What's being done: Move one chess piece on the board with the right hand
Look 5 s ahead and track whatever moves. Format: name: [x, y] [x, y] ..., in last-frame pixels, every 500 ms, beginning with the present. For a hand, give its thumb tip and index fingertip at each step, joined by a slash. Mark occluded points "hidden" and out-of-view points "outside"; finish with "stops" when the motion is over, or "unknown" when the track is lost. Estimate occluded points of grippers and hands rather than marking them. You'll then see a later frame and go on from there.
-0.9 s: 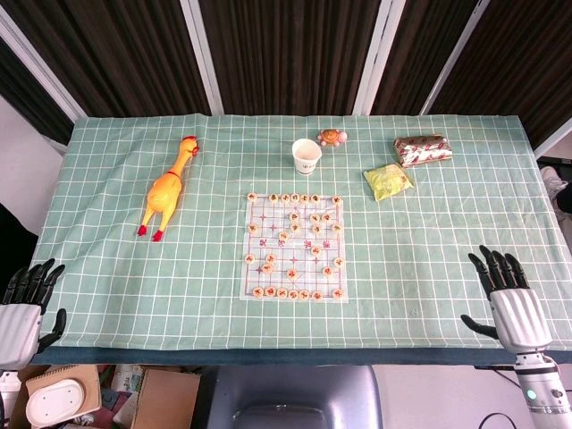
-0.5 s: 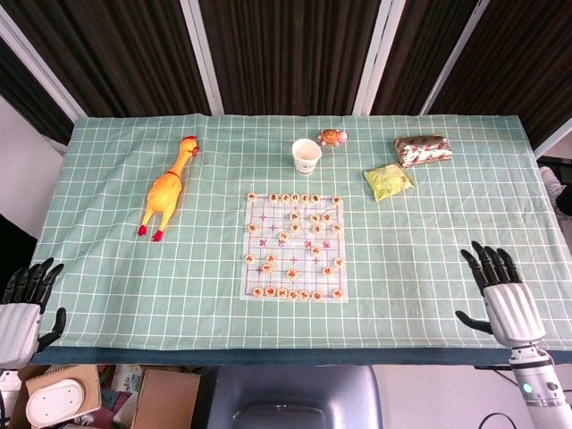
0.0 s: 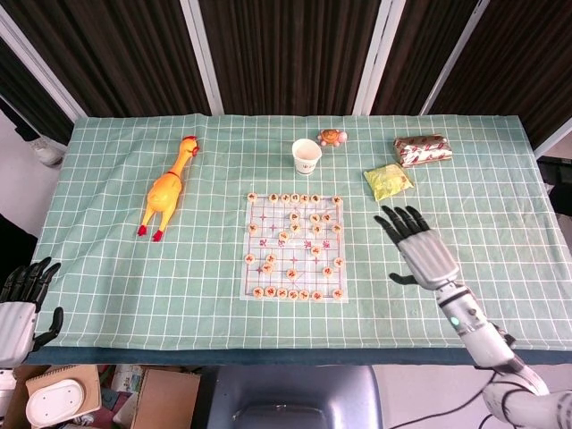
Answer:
round wooden chess piece: [283, 236] [283, 236] [283, 236] [283, 236] [283, 236] [283, 236] [285, 236] [289, 230] [305, 227] stops
left robot hand: [59, 308]/[59, 264] [46, 305]/[43, 260] [37, 305]/[32, 261] [29, 305]/[23, 260] [25, 304]/[19, 259] [22, 304]/[16, 258] [20, 303]/[13, 257] [22, 304]/[15, 258] stops
right robot hand: [391, 275]/[375, 217] [317, 253]/[307, 223] [296, 247]/[288, 224] [285, 245]/[279, 226] [282, 243]/[278, 228] [282, 242]/[280, 230] [286, 242]/[282, 229] [288, 236]/[284, 223] [304, 233]/[301, 221] stops

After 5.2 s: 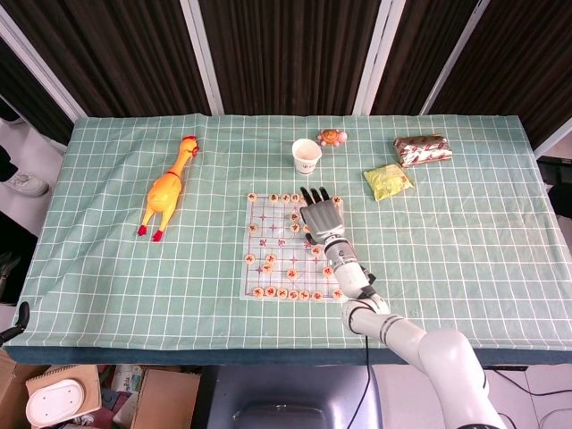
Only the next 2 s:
left robot hand: [25, 303]/[19, 257] [25, 303]/[19, 257] [25, 303]/[19, 257] [28, 304]/[23, 258] [46, 305]/[42, 260]
right robot hand: [307, 234]/[305, 222] [306, 234]/[302, 218] [306, 234]/[299, 208] [327, 251]/[318, 205] [414, 298]/[422, 238]

